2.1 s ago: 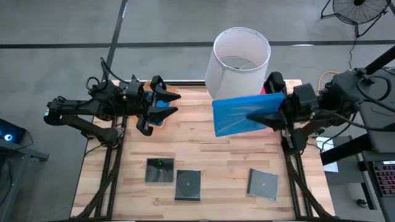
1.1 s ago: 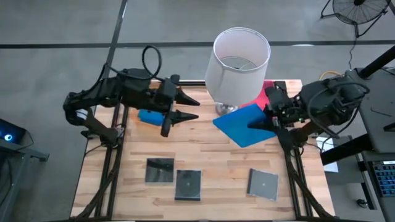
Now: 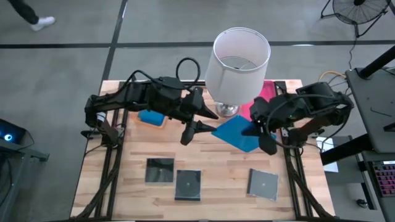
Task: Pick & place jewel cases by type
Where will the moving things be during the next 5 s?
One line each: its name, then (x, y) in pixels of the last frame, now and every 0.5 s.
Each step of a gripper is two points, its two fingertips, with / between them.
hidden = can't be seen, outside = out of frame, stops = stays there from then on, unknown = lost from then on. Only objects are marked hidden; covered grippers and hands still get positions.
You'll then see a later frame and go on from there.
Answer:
blue plastic disc case: (242, 133) (235, 133) (232, 133) (231, 132) (231, 131) (227, 126) (218, 114) (202, 103) (181, 94) (164, 88) (153, 86)
robot's left gripper: (217, 119)/(216, 129) (217, 122)/(216, 132) (218, 123)/(217, 132) (218, 127)/(218, 128) (218, 127)/(218, 128) (216, 127)/(216, 128) (207, 116)/(207, 117) (179, 95)/(179, 95) (165, 94)/(165, 95) (153, 92)/(154, 92) (146, 91)/(146, 91)
robot's right gripper: (242, 134)/(242, 134) (235, 133)/(235, 133) (232, 134)/(232, 133) (232, 133)/(232, 132) (231, 132)/(231, 132) (233, 132)/(232, 126) (259, 118)/(255, 110) (269, 110)/(267, 102) (250, 119)/(248, 112) (237, 123)/(237, 122) (237, 124)/(237, 124)

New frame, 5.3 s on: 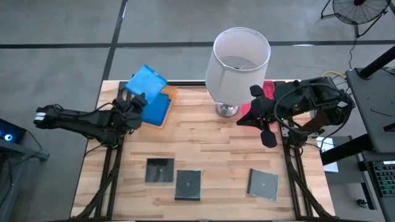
blue plastic disc case: (146, 85) (146, 90) (149, 90) (149, 93) (145, 89) (136, 76) (132, 75) (133, 85) (139, 94) (146, 98) (149, 99)
robot's left gripper: (143, 93)/(144, 93) (144, 98)/(144, 98) (148, 98)/(148, 98) (147, 103)/(147, 103) (146, 99)/(146, 99) (134, 86)/(134, 86) (127, 84)/(127, 84) (133, 95)/(133, 95) (138, 103)/(138, 103) (144, 104)/(144, 104) (146, 104)/(146, 104)

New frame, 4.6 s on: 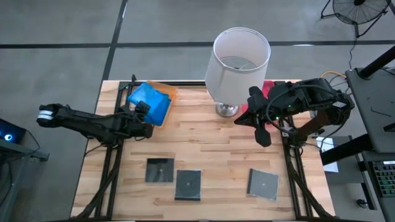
blue plastic disc case: (147, 99) (149, 99) (151, 100) (152, 101) (153, 104) (153, 106) stops
robot's left gripper: (145, 104)/(145, 104) (147, 104)/(147, 104) (151, 105)/(151, 105) (151, 106)/(152, 106) (152, 108)/(154, 106) (154, 113)/(156, 111) (152, 112)/(153, 111) (151, 113)/(153, 111) (151, 114)/(153, 112) (151, 120)/(155, 115) (153, 110)/(157, 105)
robot's right gripper: (235, 123)/(235, 123) (239, 121)/(239, 121) (241, 120)/(241, 120) (243, 119)/(243, 119) (244, 118)/(244, 118) (245, 118)/(245, 118) (245, 118)/(245, 118) (245, 117)/(245, 117) (245, 117)/(245, 117) (246, 115)/(246, 115) (247, 115)/(247, 115)

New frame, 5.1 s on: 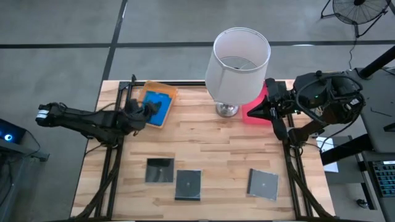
robot's left gripper: (157, 106)/(161, 102) (164, 100)/(169, 101) (162, 105)/(163, 105) (161, 102)/(161, 102) (161, 113)/(161, 113) (158, 115)/(158, 115) (156, 113)/(156, 113) (154, 111)/(154, 111) (159, 104)/(159, 104) (170, 102)/(170, 102) (177, 113)/(177, 113)
robot's right gripper: (247, 115)/(247, 115) (241, 118)/(241, 118) (232, 122)/(232, 122) (228, 119)/(228, 119) (228, 119)/(228, 119) (228, 119)/(228, 118) (228, 118)/(228, 118) (229, 119)/(229, 119) (229, 118)/(229, 118) (230, 118)/(230, 118) (229, 124)/(229, 124)

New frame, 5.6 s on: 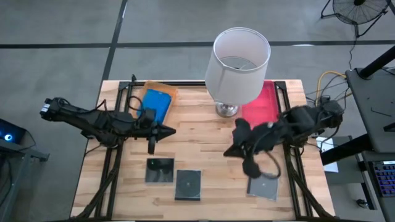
robot's left gripper: (176, 131)/(176, 131) (171, 155)/(171, 155) (173, 172)/(173, 172) (177, 180)/(177, 180) (166, 186)/(166, 186) (161, 191)/(161, 191) (163, 192)/(163, 192) (166, 189)/(166, 189) (167, 188)/(167, 188) (175, 186)/(175, 186) (179, 183)/(179, 183)
robot's right gripper: (224, 156)/(224, 155) (220, 182)/(220, 182) (224, 188)/(224, 188) (233, 198)/(233, 198) (226, 193)/(226, 193) (223, 193)/(223, 193) (220, 196)/(224, 193) (221, 194)/(229, 188) (219, 196)/(227, 191) (217, 191)/(225, 187) (217, 187)/(225, 185)

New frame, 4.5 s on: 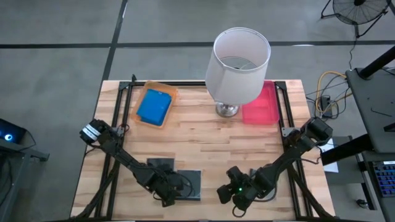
black CD jewel case: (188, 185) (193, 184) (197, 184) (200, 185) (204, 184) stops
robot's left gripper: (175, 186)/(175, 186) (179, 183)/(179, 183) (182, 184)/(182, 184) (186, 186)/(186, 186) (189, 184)/(189, 184) (190, 185)/(190, 185) (193, 186)/(193, 186) (196, 190)/(196, 190) (197, 190)/(197, 190) (195, 189)/(195, 189) (192, 189)/(192, 189)
robot's right gripper: (217, 191)/(225, 187) (217, 187)/(225, 185) (218, 186)/(225, 184) (217, 183)/(224, 181) (220, 183)/(227, 182) (215, 185)/(223, 185) (215, 184)/(222, 184) (215, 183)/(222, 183) (214, 182)/(220, 182) (213, 183)/(219, 182) (212, 185)/(218, 184)

